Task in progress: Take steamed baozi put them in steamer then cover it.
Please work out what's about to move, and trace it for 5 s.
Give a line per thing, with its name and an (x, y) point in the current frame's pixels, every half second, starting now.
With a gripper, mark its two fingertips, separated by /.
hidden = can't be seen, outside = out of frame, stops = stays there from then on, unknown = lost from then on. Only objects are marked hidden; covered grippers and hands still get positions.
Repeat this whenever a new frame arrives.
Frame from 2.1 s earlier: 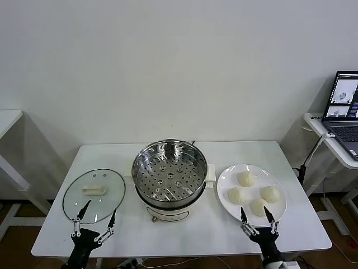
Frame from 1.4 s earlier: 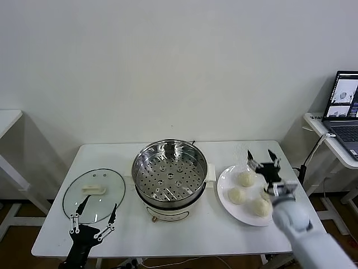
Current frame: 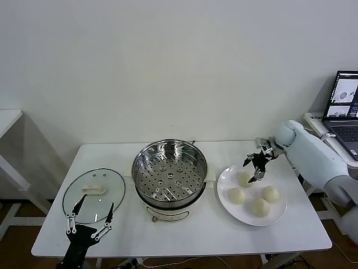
white baozi: (246, 179) (246, 179) (240, 170) (214, 141) (188, 147) (175, 152) (171, 157) (169, 160) stops
robot's left gripper: (84, 196)/(113, 205) (84, 197)/(112, 205) (83, 196)/(112, 204) (84, 195)/(113, 203) (83, 194)/(113, 202) (82, 193)/(111, 202) (79, 193)/(109, 201) (79, 190)/(109, 198) (83, 190)/(112, 198) (83, 191)/(113, 199) (81, 193)/(111, 200)
robot's right gripper: (247, 168)/(253, 185) (246, 172)/(252, 187) (241, 162)/(247, 175) (202, 136)/(216, 146) (175, 147)/(193, 150) (166, 155)/(183, 157) (163, 160)/(183, 162) (172, 147)/(192, 156) (220, 144)/(231, 161) (236, 173)/(244, 191) (236, 185)/(243, 202)

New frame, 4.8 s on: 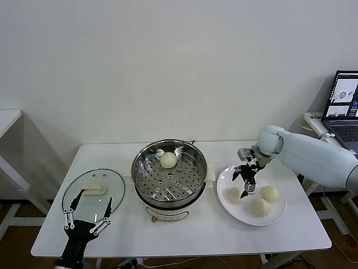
white baozi: (237, 195) (236, 193) (235, 185) (226, 166) (194, 153) (162, 166) (151, 176) stops
robot's left gripper: (82, 192)/(111, 199) (80, 193)/(109, 200) (80, 192)/(109, 200) (80, 188)/(110, 196) (81, 186)/(112, 194) (79, 185)/(110, 193) (78, 186)/(109, 193) (77, 185)/(107, 193) (81, 185)/(111, 193) (81, 189)/(111, 197) (80, 191)/(110, 198)
robot's right gripper: (236, 182)/(244, 200) (235, 187)/(242, 204) (237, 184)/(243, 199) (226, 154)/(234, 168) (186, 147)/(196, 161) (159, 162)/(167, 175) (151, 169)/(159, 183) (150, 166)/(161, 183) (195, 147)/(208, 165) (251, 170)/(264, 189) (261, 192)/(272, 212)

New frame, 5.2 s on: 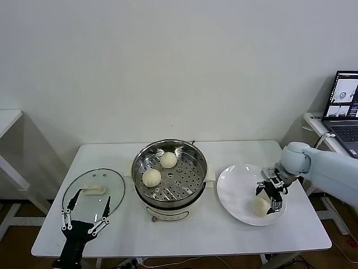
white baozi: (260, 207) (260, 206) (249, 189) (225, 169) (204, 177) (183, 185) (176, 190) stops
robot's right gripper: (260, 195)/(270, 215) (259, 199)/(268, 217) (251, 187)/(260, 202) (209, 152)/(224, 164) (181, 167)/(200, 170) (172, 185)/(191, 182) (167, 192)/(189, 187) (173, 161)/(196, 165) (235, 140)/(249, 157) (268, 169)/(276, 188) (272, 184)/(279, 203)

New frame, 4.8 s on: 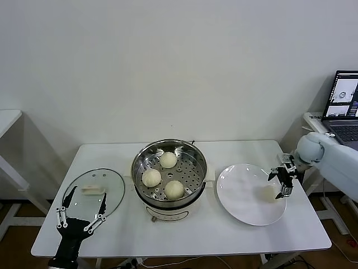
white baozi: (270, 194) (270, 193) (263, 177) (242, 169) (215, 168) (190, 167) (190, 169) stops
robot's left gripper: (74, 188)/(105, 195) (72, 188)/(103, 195) (74, 188)/(105, 195) (76, 187)/(107, 194) (77, 186)/(108, 193) (74, 185)/(105, 192) (71, 184)/(103, 191) (71, 183)/(102, 189) (65, 175)/(97, 181) (62, 170)/(92, 177) (76, 184)/(93, 195)
robot's right gripper: (272, 181)/(279, 200) (270, 186)/(276, 204) (265, 176)/(271, 190) (233, 144)/(240, 158) (199, 149)/(207, 163) (190, 162)/(198, 175) (188, 163)/(197, 178) (180, 156)/(190, 174) (172, 111)/(168, 134) (232, 102)/(212, 113) (254, 147)/(233, 151)

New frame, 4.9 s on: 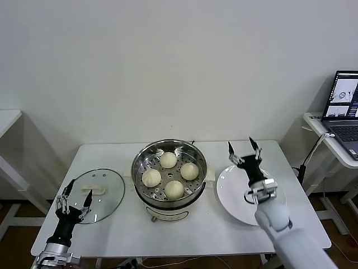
glass lid with white handle: (94, 196) (94, 196) (94, 196) (94, 196) (94, 196) (94, 195) (92, 182) (90, 165) (88, 149) (131, 158) (167, 165)
robot's left gripper: (73, 179)/(92, 189) (84, 192)/(93, 204) (85, 186)/(93, 198) (86, 180)/(93, 192) (87, 176)/(94, 188) (88, 174)/(94, 185) (92, 178)/(94, 182) (80, 169)/(81, 171) (74, 132)/(76, 134) (139, 133)/(140, 135) (165, 141)/(165, 143)
robot's right gripper: (253, 138)/(231, 142) (257, 162)/(236, 164) (257, 171)/(235, 172) (257, 175)/(235, 176) (255, 178)/(234, 180) (254, 179)/(233, 182) (255, 177)/(233, 179) (254, 177)/(233, 179) (256, 177)/(235, 179) (260, 178)/(239, 179) (260, 179)/(239, 180)

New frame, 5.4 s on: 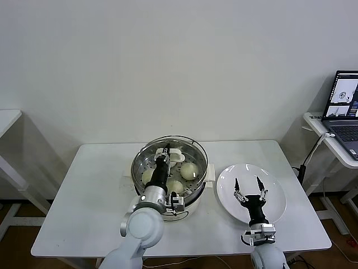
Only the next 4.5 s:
robot's left gripper: (169, 144)/(169, 146) (170, 146)/(170, 148) (169, 147)/(170, 149) (170, 149)/(170, 151) (170, 149)/(170, 151) (169, 145)/(169, 153) (167, 144)/(169, 160) (148, 144)/(155, 162) (88, 151)/(111, 162) (68, 169)/(94, 174)

